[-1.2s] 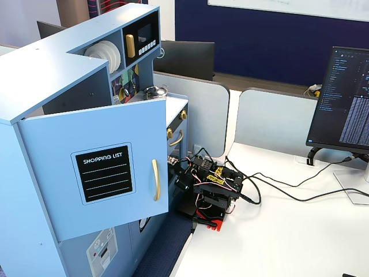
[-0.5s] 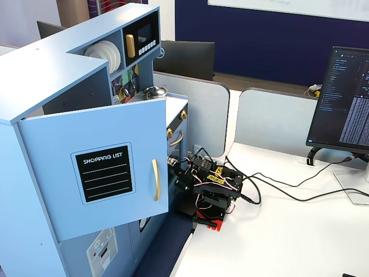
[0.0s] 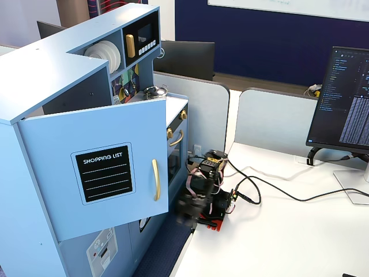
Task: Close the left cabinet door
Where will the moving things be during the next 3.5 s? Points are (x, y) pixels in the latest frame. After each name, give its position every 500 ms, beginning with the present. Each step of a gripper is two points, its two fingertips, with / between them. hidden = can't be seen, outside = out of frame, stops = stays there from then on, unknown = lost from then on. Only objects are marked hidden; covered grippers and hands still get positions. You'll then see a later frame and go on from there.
light blue cabinet door with shopping list: (102, 169) (97, 165) (93, 160) (87, 156) (79, 152) (76, 150) stops
black robot gripper: (178, 220)/(182, 226) (154, 213)/(158, 219) (131, 206)/(134, 212) (114, 199)/(118, 206) (126, 195)/(129, 201) (140, 192)/(143, 198) (156, 188)/(160, 195) (168, 185)/(173, 193)

